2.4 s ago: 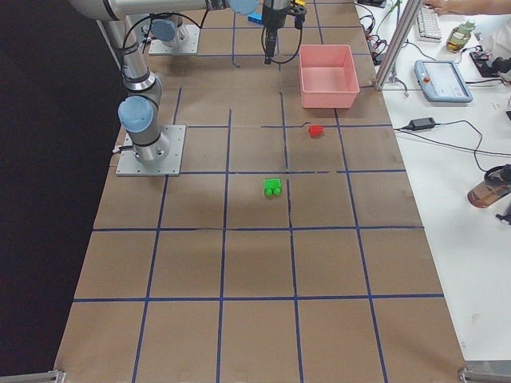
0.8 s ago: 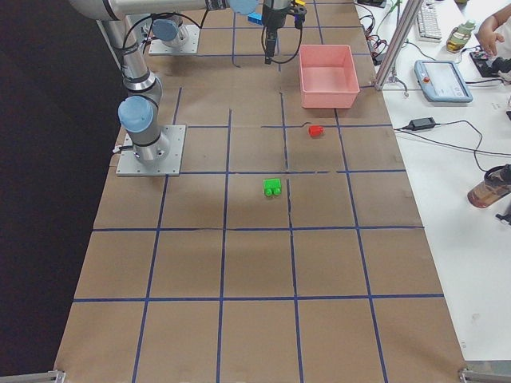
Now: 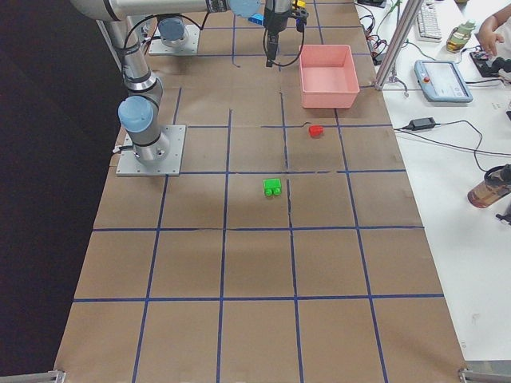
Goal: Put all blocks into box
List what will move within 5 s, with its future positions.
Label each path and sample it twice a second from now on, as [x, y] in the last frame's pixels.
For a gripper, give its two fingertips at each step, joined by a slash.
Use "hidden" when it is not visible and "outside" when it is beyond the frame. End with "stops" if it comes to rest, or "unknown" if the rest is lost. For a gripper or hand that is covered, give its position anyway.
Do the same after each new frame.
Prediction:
green block: [272, 187] [272, 187] [272, 187] [272, 187] [272, 187] [272, 187] [272, 187] [275, 185] [287, 176] [298, 162] [306, 130]
blue block: [256, 18] [256, 18] [256, 18] [256, 18] [256, 18] [256, 18] [256, 18] [257, 17] [260, 12] [268, 9] [291, 12]
right gripper: [269, 67]/[271, 61] [271, 106]/[272, 100] [273, 145]/[274, 138] [275, 178]/[275, 170] [276, 191]/[276, 183] [275, 193]/[275, 184] [274, 195]/[274, 186] [276, 194]/[276, 185] [289, 186]/[289, 176] [300, 171]/[301, 162] [308, 139]/[309, 130]
left gripper: outside outside outside [255, 13]/[259, 9] [254, 18]/[259, 14] [254, 18]/[259, 15] [253, 19]/[259, 15] [254, 18]/[260, 14] [258, 13]/[262, 9] [266, 10]/[270, 6] [290, 13]/[293, 9]

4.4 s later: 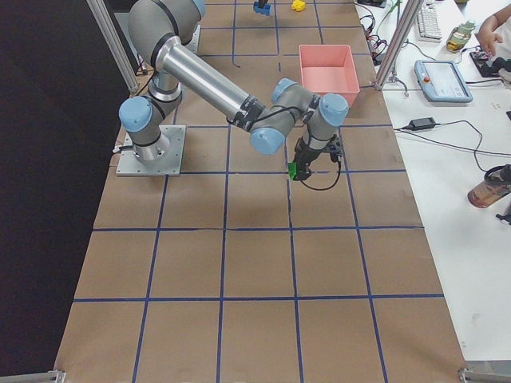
green block: [296, 170] [304, 138] [310, 113] [309, 104] [309, 95] [312, 83] [318, 71] [319, 71] [318, 79] [317, 85] [317, 85]
blue block: [262, 8] [286, 11] [305, 21] [315, 45] [325, 69] [329, 78] stops
right gripper: [298, 180]/[299, 170] [306, 147]/[307, 138] [311, 121]/[312, 113] [310, 112]/[311, 104] [309, 102]/[310, 95] [311, 90]/[313, 83] [317, 77]/[318, 70] [319, 72]/[321, 66] [321, 73]/[322, 67] [323, 78]/[325, 72] [328, 98]/[330, 91]
left gripper: [260, 9]/[264, 5] [285, 12]/[288, 8] [301, 14]/[303, 10] outside outside outside outside outside outside outside [295, 7]/[299, 3]

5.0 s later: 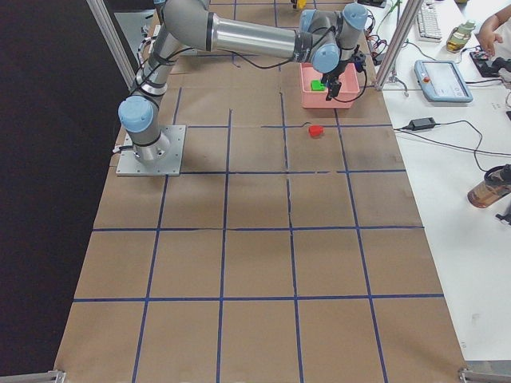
red block: [316, 131] [316, 131] [316, 131] [318, 127] [321, 122] [325, 116] [324, 104] [321, 87] [319, 70] [322, 76] [325, 83]
yellow block: [298, 6] [300, 1] [310, 4] hidden hidden hidden hidden hidden [314, 76] stops
right gripper: [329, 100]/[331, 93] [326, 126]/[327, 119] [322, 135]/[324, 127] [323, 134]/[324, 126] [326, 127]/[327, 121] [329, 121]/[330, 115] [328, 108]/[328, 103] [324, 93]/[325, 87] [320, 77]/[321, 71] [323, 78]/[324, 72] [325, 80]/[327, 74]
left gripper: [295, 7]/[299, 3] [296, 5]/[302, 1] [305, 12]/[309, 7] [310, 18]/[314, 13] [313, 23]/[317, 18] [315, 28]/[319, 24] outside outside outside outside outside

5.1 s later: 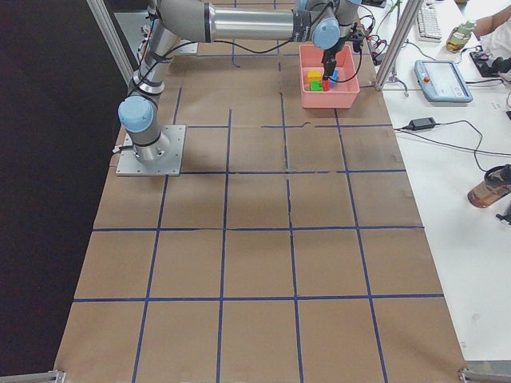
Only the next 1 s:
right gripper: [326, 80]/[327, 74] [306, 74]/[308, 68] [286, 68]/[288, 62]

